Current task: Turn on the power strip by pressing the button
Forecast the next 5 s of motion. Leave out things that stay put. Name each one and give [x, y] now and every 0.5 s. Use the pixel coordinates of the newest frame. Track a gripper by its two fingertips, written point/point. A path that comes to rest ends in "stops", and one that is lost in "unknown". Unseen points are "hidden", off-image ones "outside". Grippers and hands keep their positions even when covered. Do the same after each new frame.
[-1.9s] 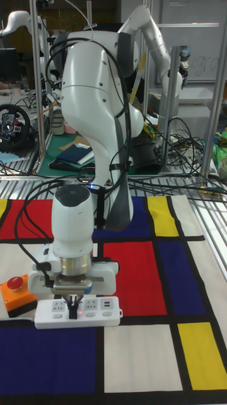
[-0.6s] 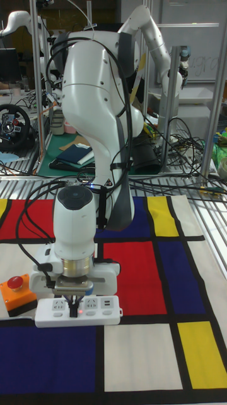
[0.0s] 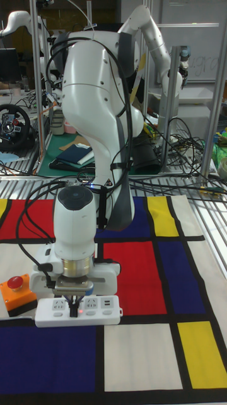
robot gripper: [71, 316]/[76, 316] [71, 317]/[76, 317] [71, 317]/[76, 317] [71, 317]/[76, 317] [71, 315]/[76, 315] [71, 303]/[75, 303] [71, 292]/[75, 292] [73, 284]/[77, 284] [77, 280]/[81, 280] [78, 281]/[82, 281] [79, 283]/[83, 283]

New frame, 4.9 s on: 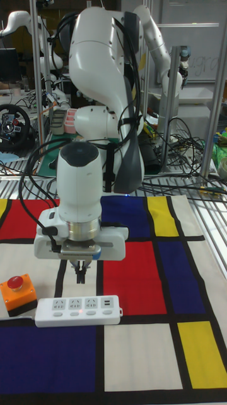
robot gripper: [79, 283]/[83, 283] [79, 283]/[83, 283] [79, 282]/[84, 282] [80, 280]/[84, 280] [84, 269]/[88, 269] [90, 256]/[94, 256] [95, 243]/[99, 243] [95, 242]/[99, 242] [94, 239]/[99, 239] stops

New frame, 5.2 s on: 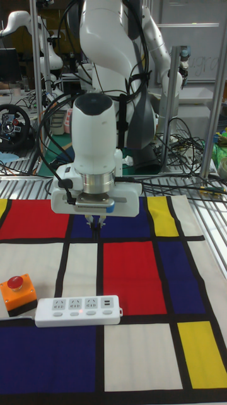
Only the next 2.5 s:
robot gripper: [94, 240]/[98, 240] [92, 234]/[96, 234] [90, 228]/[94, 228] [88, 222]/[92, 222] [87, 223]/[92, 223] [87, 224]/[91, 224]

